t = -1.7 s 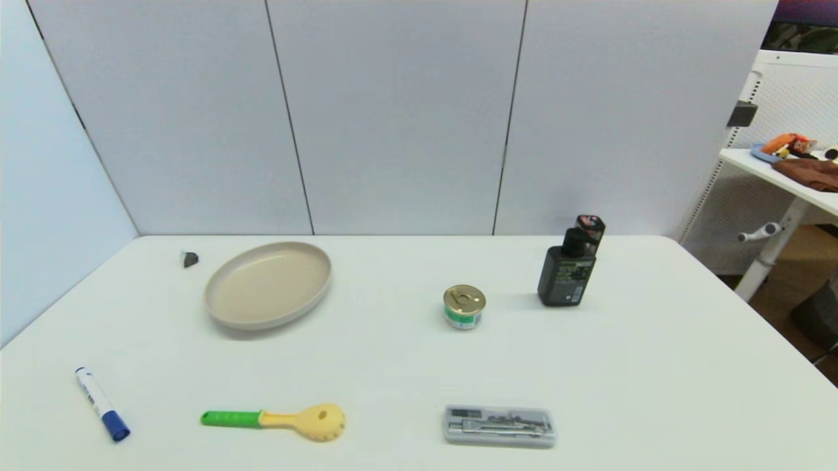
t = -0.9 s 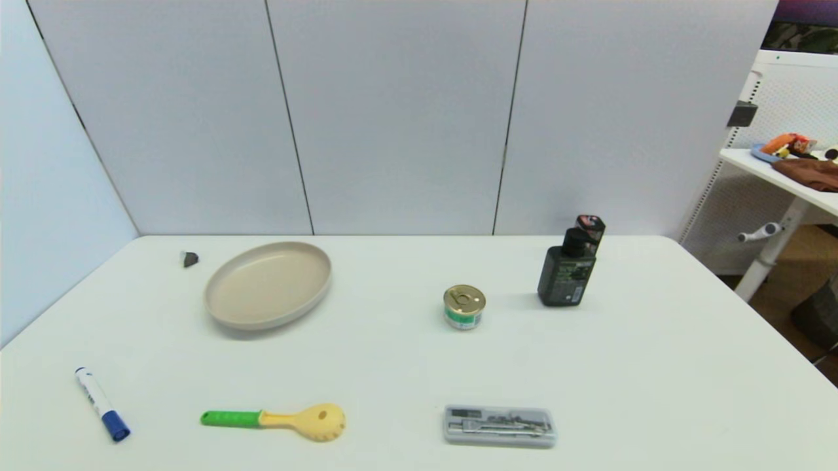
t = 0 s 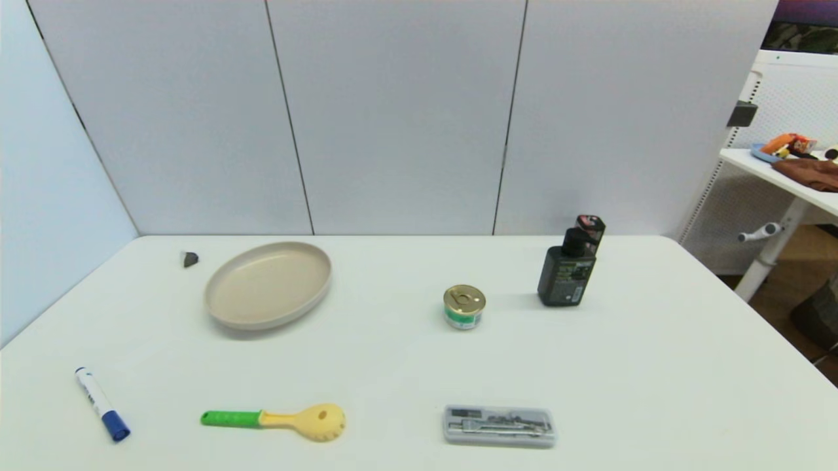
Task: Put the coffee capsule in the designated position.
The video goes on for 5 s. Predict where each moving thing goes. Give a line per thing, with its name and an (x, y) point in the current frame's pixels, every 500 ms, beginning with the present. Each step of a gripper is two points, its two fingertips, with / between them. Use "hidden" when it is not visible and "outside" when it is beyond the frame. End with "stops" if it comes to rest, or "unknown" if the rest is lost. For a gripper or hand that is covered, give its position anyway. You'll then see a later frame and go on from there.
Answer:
robot's left gripper: outside outside/(31, 416) outside outside (100, 97)/(171, 96) (149, 174)/(208, 173) (152, 226)/(209, 220) (162, 249)/(216, 237) (171, 254)/(223, 241) (171, 254)/(224, 243) (181, 255)/(233, 243)

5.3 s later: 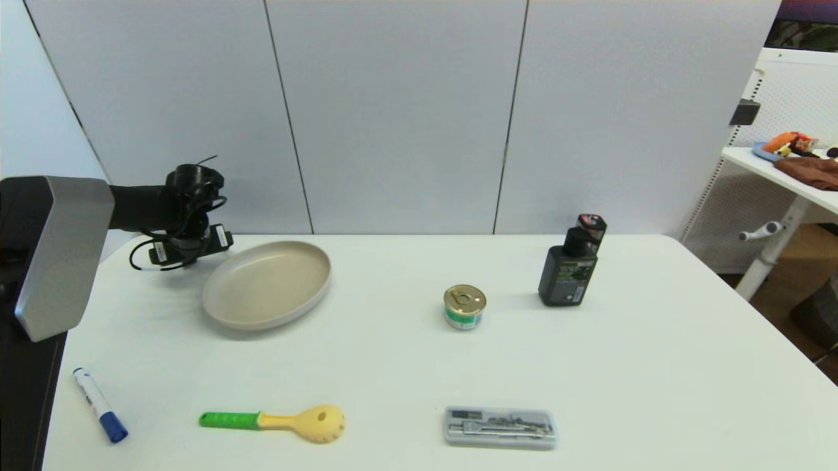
robot's left gripper: (175, 256)/(228, 245) (176, 260)/(228, 246) (177, 263)/(229, 249) (178, 266)/(229, 250) (181, 267)/(228, 251) (193, 263)/(218, 255) (195, 255)/(209, 251) (164, 191)/(177, 190) (114, 98)/(132, 100) (191, 157)/(208, 159) (229, 281)/(244, 285)

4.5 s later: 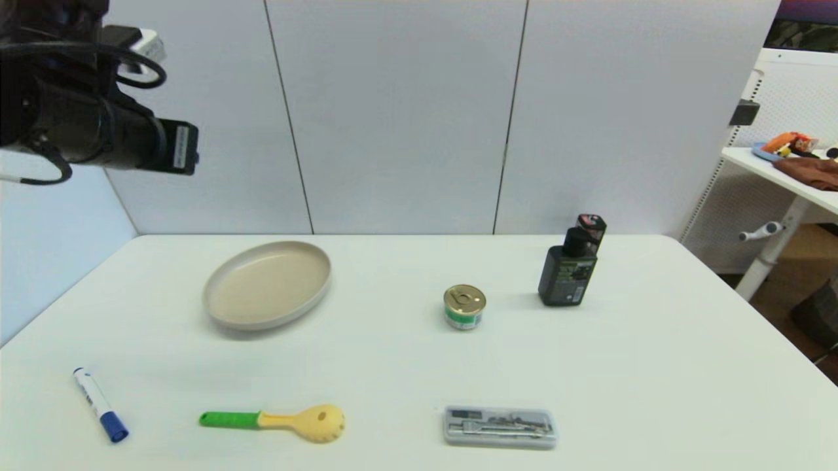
robot's left gripper: (186, 148)/(203, 151) (229, 275)/(244, 279) (231, 346)/(246, 350) (250, 350)/(263, 353) (245, 351)/(273, 357) (235, 301)/(287, 310) (149, 143)/(232, 153) outside/(109, 133) outside/(87, 348) outside outside

